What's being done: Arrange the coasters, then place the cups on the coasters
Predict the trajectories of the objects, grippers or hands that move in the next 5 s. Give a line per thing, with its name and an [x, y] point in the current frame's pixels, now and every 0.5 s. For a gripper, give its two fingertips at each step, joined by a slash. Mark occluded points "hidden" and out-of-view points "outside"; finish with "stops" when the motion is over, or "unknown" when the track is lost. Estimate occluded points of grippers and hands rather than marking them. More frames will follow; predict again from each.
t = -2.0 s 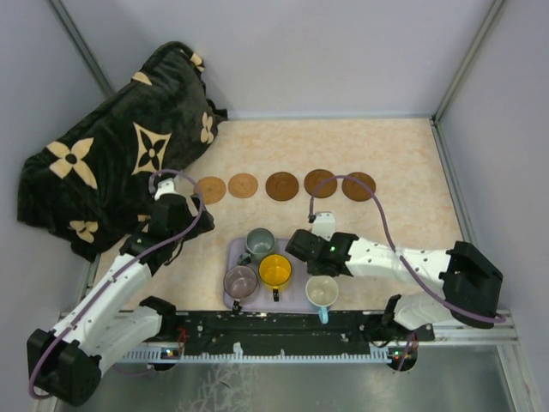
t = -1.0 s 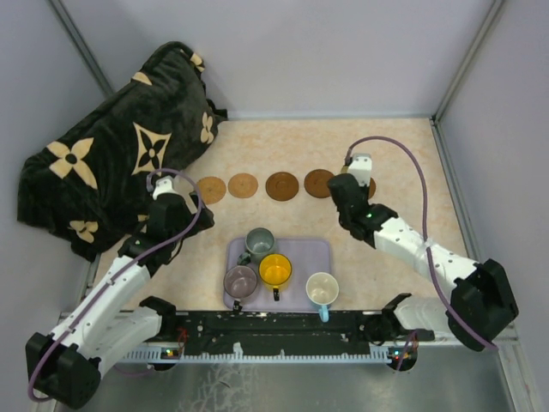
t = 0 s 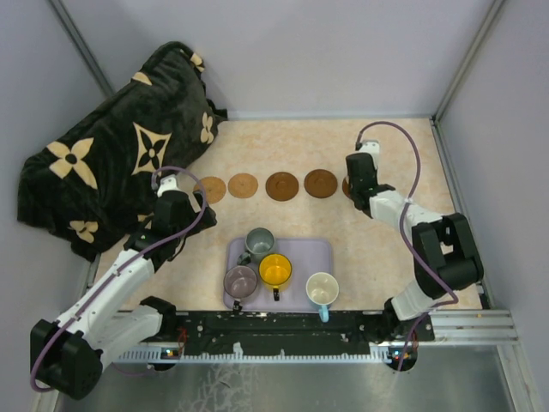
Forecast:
robot's right gripper: [360, 184]/[363, 184] [359, 186]/[362, 186] [361, 185]/[365, 185] [362, 186]/[365, 186] [361, 188]/[364, 189] [360, 189]/[365, 189] [357, 187]/[368, 189] [354, 180]/[375, 185] [339, 220]/[357, 223] [333, 257]/[345, 258] [323, 278]/[332, 276]

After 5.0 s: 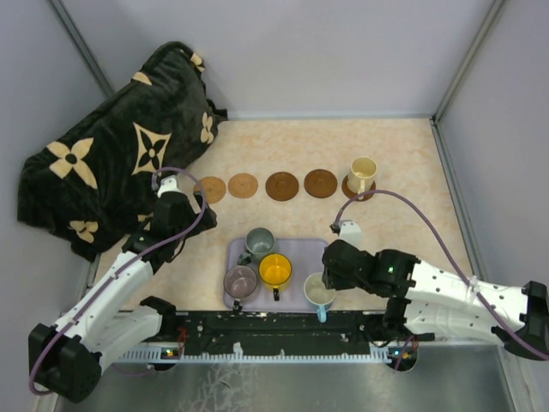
light blue mug with white interior: [320, 292] [316, 281] [317, 275] [318, 273] [318, 273] hidden [319, 270] [320, 270] [321, 267] [322, 265] [324, 232]
robot's right gripper: [323, 278]/[332, 277] [329, 277]/[331, 277] [327, 259]/[332, 258] [324, 248]/[332, 246] [309, 276]/[325, 271] [306, 301]/[326, 298] [314, 293]/[334, 294] [311, 289]/[329, 290] [315, 285]/[324, 286] [319, 283]/[323, 283] [324, 262]/[328, 262]

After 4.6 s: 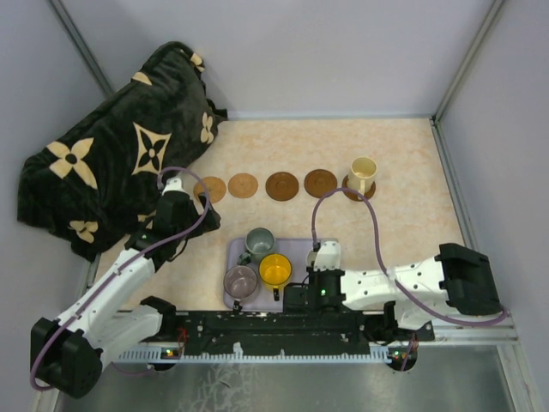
light blue mug with white interior: [321, 265] [324, 220] [328, 180] hidden hidden hidden hidden hidden hidden hidden [322, 173]
robot's left gripper: [192, 225]/[219, 217] [192, 224]/[219, 215] [195, 222]/[221, 213] [195, 221]/[222, 213] [196, 223]/[222, 214] [196, 223]/[222, 215] [196, 223]/[222, 215] [196, 223]/[222, 215] [196, 223]/[222, 215] [196, 222]/[222, 214] [204, 222]/[231, 218]
robot's right gripper: [320, 281]/[324, 281] [326, 247]/[330, 247] [327, 196]/[330, 196] [315, 174]/[319, 173] [320, 179]/[323, 179] [320, 182]/[323, 182] [321, 186]/[324, 186] [319, 187]/[325, 187] [312, 187]/[333, 188] [311, 180]/[337, 183] [323, 220]/[346, 225]

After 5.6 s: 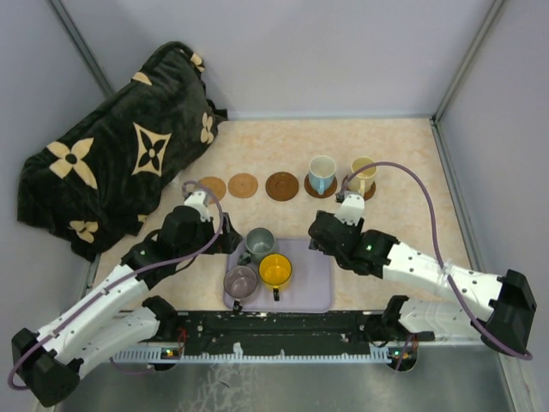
grey-green mug: [259, 245] [259, 245] [259, 245] [259, 245] [259, 244] [259, 231] [259, 215] hidden [284, 178] stops
robot's left gripper: [215, 236]/[241, 237] [220, 247]/[242, 251] [227, 253]/[247, 257] [234, 257]/[250, 261] [247, 261]/[251, 262] [243, 252]/[248, 254] [253, 219]/[257, 221] [274, 191]/[279, 192] stops
robot's right gripper: [315, 235]/[337, 238] [317, 233]/[340, 237] [320, 233]/[343, 238] [324, 234]/[347, 239] [325, 235]/[349, 241] [324, 235]/[348, 241] [327, 237]/[350, 243] [337, 236]/[360, 244] stops

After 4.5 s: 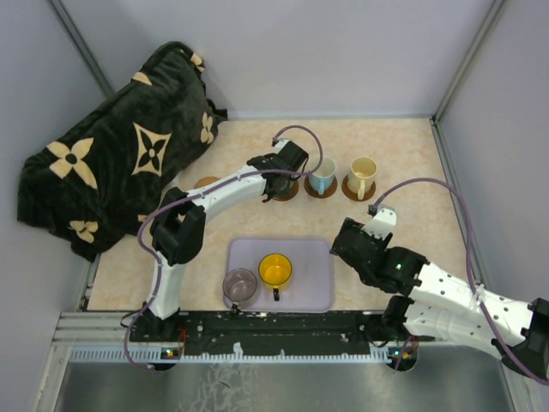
robot's left gripper: [273, 189]/[278, 189] [274, 191]/[278, 191] [275, 191]/[280, 192] [276, 192]/[281, 193] [276, 192]/[281, 193] [274, 192]/[283, 192] [271, 191]/[285, 192] [266, 183]/[286, 183] [242, 198]/[265, 199] [229, 240]/[250, 243] [233, 271]/[254, 276]

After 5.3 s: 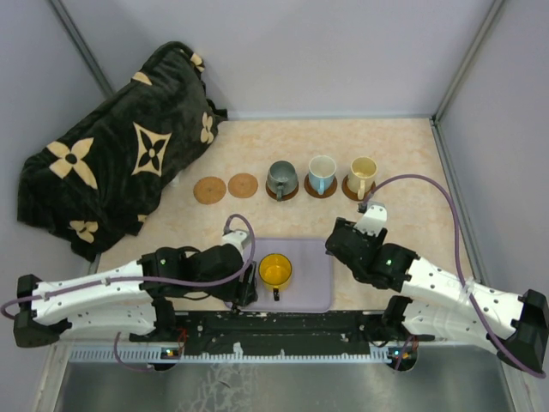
mauve mug: [240, 288] [240, 287] [240, 286] [239, 285] [238, 284] [236, 281] [235, 278] [233, 273] [230, 245] [227, 217] [225, 191]
robot's left gripper: [235, 290]/[257, 298] [225, 305]/[247, 310] [224, 306]/[239, 308] [231, 307]/[248, 310] [229, 306]/[249, 309] [224, 304]/[236, 304] [224, 303]/[235, 303] [230, 299]/[235, 299] [233, 287]/[238, 287] [224, 261]/[229, 262] [223, 208]/[228, 208]

